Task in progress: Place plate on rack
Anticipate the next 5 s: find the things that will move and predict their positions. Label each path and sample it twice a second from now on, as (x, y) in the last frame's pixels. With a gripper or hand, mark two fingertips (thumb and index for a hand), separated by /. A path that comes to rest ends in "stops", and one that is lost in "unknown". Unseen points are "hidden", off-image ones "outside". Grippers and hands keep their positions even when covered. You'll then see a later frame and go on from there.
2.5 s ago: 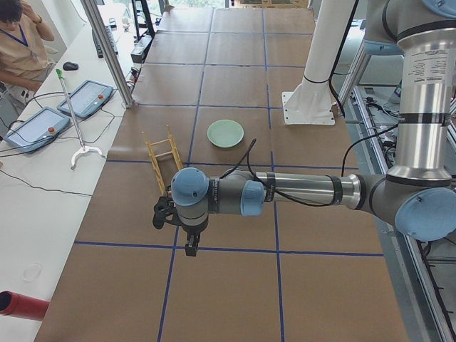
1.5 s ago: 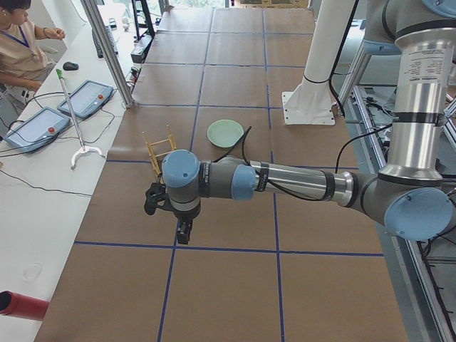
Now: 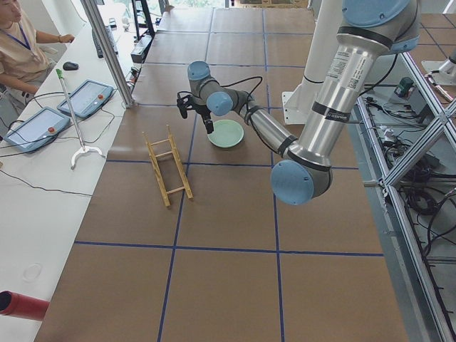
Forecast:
light green plate: (225, 133) (225, 133) (225, 133) (225, 133) (225, 133) (225, 133) (223, 131) (215, 121) (207, 111) (186, 107) (155, 108)
human hand on the left: (40, 88)/(42, 92) (40, 88)/(42, 92) (40, 88)/(42, 92) (40, 88)/(42, 92) (40, 88)/(42, 92) (40, 88)/(42, 92) (40, 88)/(42, 92) (40, 89)/(42, 92) (39, 89)/(41, 92) (31, 69)/(33, 70) (17, 32)/(16, 28)
human hand on the right: (70, 38)/(74, 38) (23, 10)/(23, 1) (19, 12)/(18, 4) (16, 14)/(13, 7) (15, 14)/(12, 8) (17, 13)/(14, 8) (21, 15)/(19, 11) (34, 25)/(34, 23) (46, 34)/(49, 36) (55, 41)/(59, 44) (61, 47)/(65, 48)
robot's left gripper: (209, 134)/(204, 119) (216, 129)/(211, 118) (219, 126)/(214, 116) (221, 125)/(217, 116) (219, 127)/(216, 119) (219, 129)/(215, 122) (219, 129)/(216, 124) (218, 125)/(218, 125) (207, 102)/(207, 102) (175, 74)/(174, 74) (150, 79)/(150, 79)

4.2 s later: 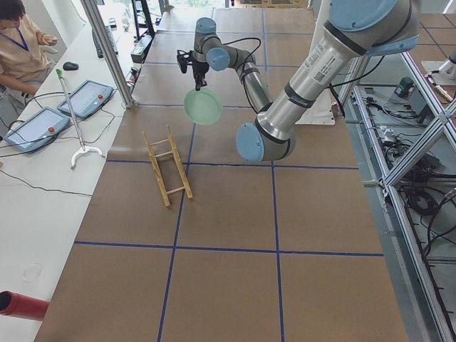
light green plate: (203, 106) (172, 107) (144, 109) (139, 111) (142, 115) (147, 120) (151, 124) (154, 127) (155, 129) (156, 131) (157, 133)
human hand on the left: (39, 89)/(41, 93) (25, 52)/(25, 51) (12, 19)/(11, 13) (13, 19)/(12, 13) (19, 22)/(19, 19) (28, 26)/(30, 28) (32, 28)/(36, 33) (32, 27)/(40, 36) (34, 40)/(42, 48) (36, 60)/(42, 66) (39, 80)/(43, 85)
human hand on the right: (52, 38)/(56, 41) (58, 44)/(62, 45) (63, 48)/(67, 49) (63, 48)/(67, 49) (63, 48)/(67, 49) (63, 48)/(67, 49) (64, 48)/(68, 48) (66, 46)/(69, 47) (65, 47)/(69, 48) (63, 49)/(67, 51) (61, 52)/(65, 53)
robot's left gripper: (194, 88)/(194, 87) (162, 72)/(161, 71) (146, 88)/(146, 87) (144, 92)/(144, 91) (144, 93)/(144, 93) (149, 99)/(149, 98) (156, 105)/(156, 104) (158, 107)/(158, 107) (159, 110)/(159, 109) (158, 114)/(159, 113) (158, 116)/(159, 111)

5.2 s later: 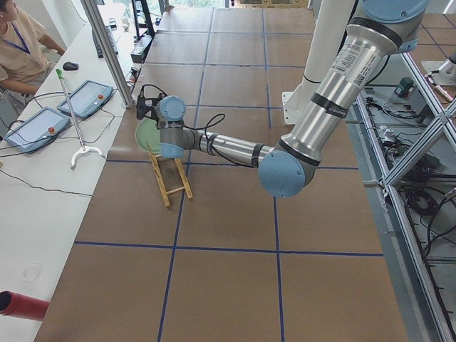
robot's left gripper: (158, 119)/(159, 108) (158, 125)/(160, 104) (158, 150)/(161, 129) (161, 195)/(169, 173) (164, 244)/(174, 220) (174, 261)/(184, 235) (186, 256)/(194, 230) (198, 252)/(203, 226) (196, 253)/(202, 226) stops

